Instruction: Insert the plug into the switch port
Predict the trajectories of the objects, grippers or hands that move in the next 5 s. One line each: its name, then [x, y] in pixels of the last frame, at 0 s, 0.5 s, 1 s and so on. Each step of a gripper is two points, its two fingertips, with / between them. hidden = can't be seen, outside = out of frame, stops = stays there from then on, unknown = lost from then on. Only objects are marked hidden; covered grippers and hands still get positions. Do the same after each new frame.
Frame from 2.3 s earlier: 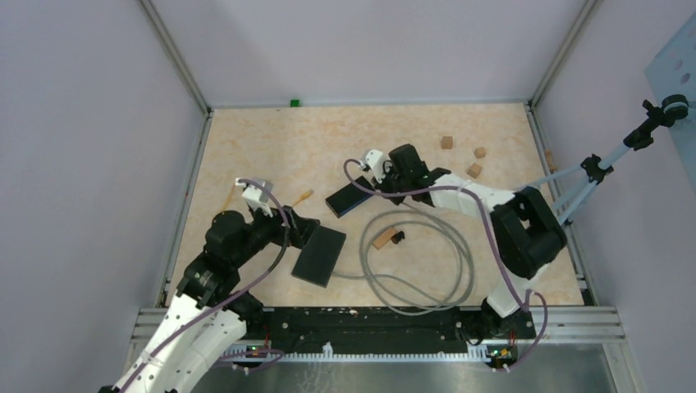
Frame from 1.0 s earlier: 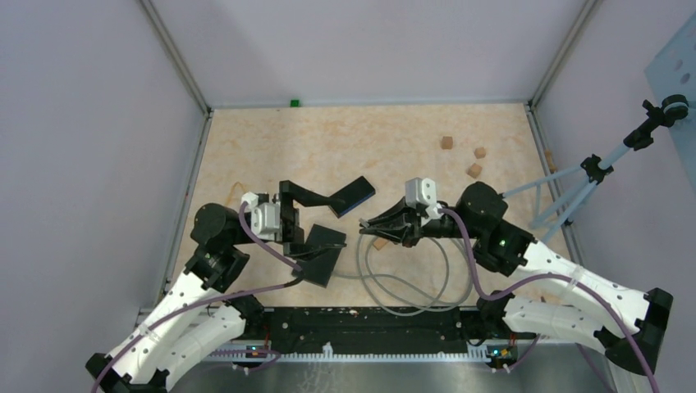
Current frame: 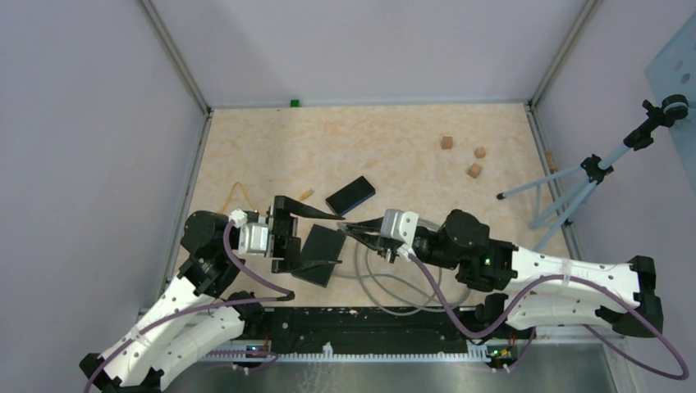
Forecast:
robot's left gripper: [345, 218]/[342, 258] [345, 218]/[343, 257] [344, 218]/[343, 252] [343, 221]/[343, 243] [339, 223]/[340, 237] [342, 228]/[342, 231] [336, 251]/[336, 254] [333, 255]/[333, 258] [332, 257]/[331, 260] [337, 226]/[332, 274] [331, 177]/[348, 195]
robot's right gripper: [338, 226]/[339, 224] [326, 234]/[327, 232] [331, 223]/[332, 221] [334, 222]/[335, 221] [336, 222]/[337, 220] [337, 230]/[348, 213] [371, 247]/[378, 219] [338, 266]/[340, 243] [333, 261]/[335, 246] [335, 250]/[335, 248] [394, 191]/[395, 190]

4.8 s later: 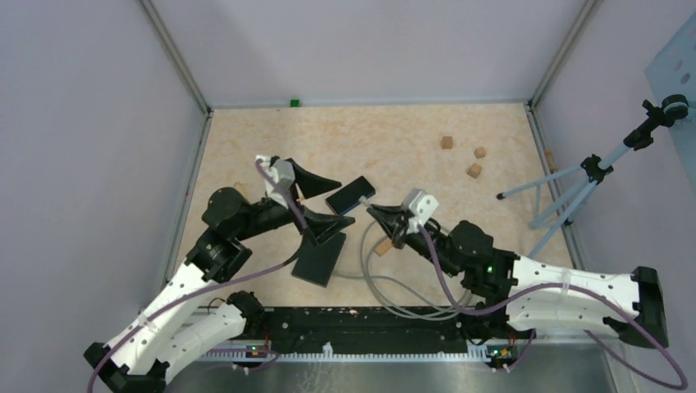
robot's left gripper: [341, 184]/[354, 215] [325, 181]/[346, 186] [328, 171]/[349, 179] [344, 186]/[358, 192] [348, 184]/[362, 188] [349, 183]/[360, 185] [352, 182]/[362, 184] [353, 181]/[362, 183] [358, 178]/[364, 181] [365, 179]/[371, 183] [372, 189]/[378, 195]
robot's right gripper: [369, 206]/[370, 205] [394, 206]/[396, 205] [384, 195]/[385, 195] [382, 199]/[383, 199] [380, 201]/[381, 200] [378, 203]/[379, 202] [376, 201]/[377, 201] [374, 200]/[375, 199] [375, 197]/[376, 197] [379, 198]/[380, 197] [384, 208]/[385, 207]

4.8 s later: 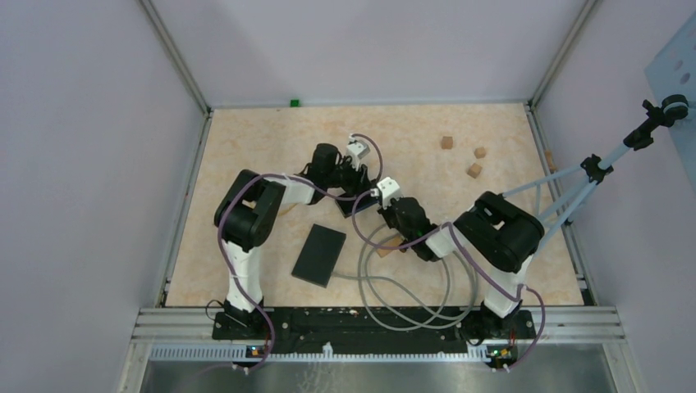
short yellow ethernet cable: [261, 204] [261, 204] [261, 204] [261, 204] [261, 204] [265, 201] [295, 197] [344, 209] [361, 228] [369, 226] [378, 224]
robot's left gripper: [370, 186]/[376, 192] [366, 194]/[375, 204] [316, 168]/[340, 170] [250, 205]/[278, 191] [243, 209]/[264, 196] [250, 201]/[258, 197] [286, 167]/[286, 167] [337, 202]/[337, 202] [348, 220]/[348, 220] [358, 220]/[358, 220] [365, 221]/[365, 221]
robot's right gripper: [383, 204]/[384, 203] [387, 209]/[388, 208] [384, 205]/[394, 199] [384, 205]/[402, 200] [391, 218]/[408, 215] [403, 220]/[419, 218] [416, 214]/[431, 211] [426, 205]/[441, 200] [384, 202]/[394, 203] [373, 205]/[380, 215] [373, 209]/[375, 214]

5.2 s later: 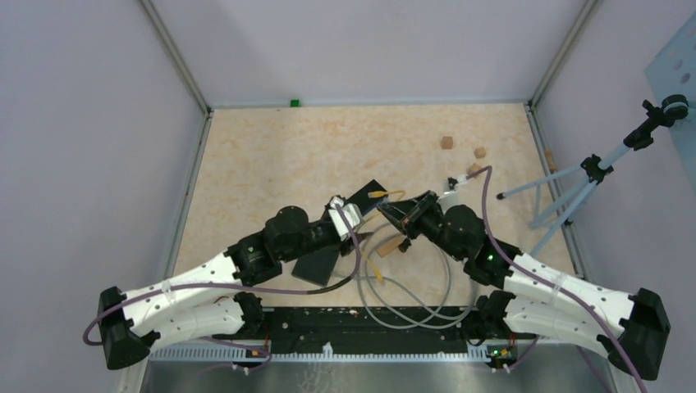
short yellow ethernet cable: [382, 223] [404, 194] [418, 171] [402, 174] [416, 176] [432, 182] [404, 186] [406, 192] [401, 212] [397, 230] [391, 235]
robot's left gripper: [361, 210]/[372, 232] [343, 204]/[358, 245] [353, 217]/[362, 259] [377, 209]/[387, 241] [390, 223]/[390, 223] [377, 208]/[387, 247] [395, 218]/[400, 239] [386, 215]/[386, 215] [367, 193]/[367, 193] [372, 207]/[372, 207] [371, 205]/[371, 205]
robot's right gripper: [379, 205]/[379, 205] [411, 184]/[411, 184] [418, 172]/[418, 171] [407, 181]/[406, 181] [420, 187]/[420, 186] [433, 189]/[432, 188] [406, 191]/[406, 190] [434, 189]/[436, 187] [432, 193]/[444, 188] [386, 218]/[396, 208] [382, 234]/[390, 225]

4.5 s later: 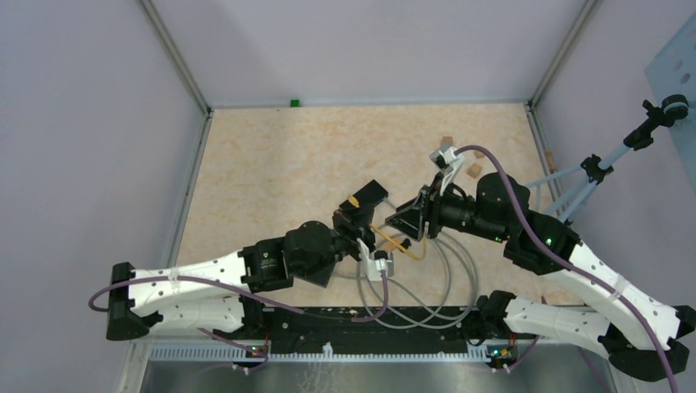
short yellow ethernet cable: [397, 231] [390, 236] [389, 235] [402, 224] [414, 215] [411, 236] [411, 243] [408, 250] [407, 252] [406, 255] [405, 258]
robot's left gripper: [372, 207]/[372, 207] [371, 205]/[371, 205] [373, 209]/[373, 209] [355, 192]/[369, 224] [330, 202]/[350, 246] [332, 209]/[349, 256] [349, 234]/[354, 275] [356, 248]/[358, 275] [358, 259]/[358, 269] [358, 268]/[358, 269] [370, 273]/[370, 274]
robot's right gripper: [386, 219]/[396, 210] [381, 235]/[390, 226] [375, 238]/[377, 236] [392, 228]/[392, 227] [401, 231]/[401, 230] [402, 264]/[402, 262] [405, 274]/[404, 272] [403, 279]/[402, 277] [401, 280]/[401, 279] [401, 280]/[399, 276] [386, 275]/[384, 268]

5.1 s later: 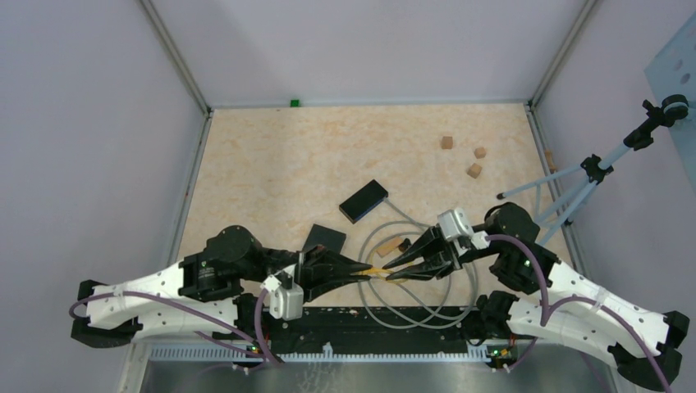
short yellow ethernet cable: [405, 259] [395, 250] [408, 201] [439, 157] [442, 168] [437, 176] [434, 184] [430, 193] [417, 204] [399, 234] [398, 277]
robot's left gripper: [370, 273]/[370, 274] [364, 246]/[363, 291] [336, 201]/[350, 245] [299, 180]/[311, 209] [322, 185]/[337, 224] [325, 171]/[337, 196] [339, 173]/[348, 186] [341, 179]/[341, 180] [333, 186]/[333, 187] [337, 227]/[337, 228] [347, 266]/[347, 268]
robot's right gripper: [385, 275]/[382, 268] [381, 269]/[380, 267] [391, 210]/[392, 208] [393, 173]/[395, 172] [373, 179]/[374, 179] [366, 184]/[367, 183] [363, 187]/[363, 187] [363, 187]/[364, 186] [351, 200]/[361, 189] [357, 258]/[361, 230] [349, 284]/[351, 259]

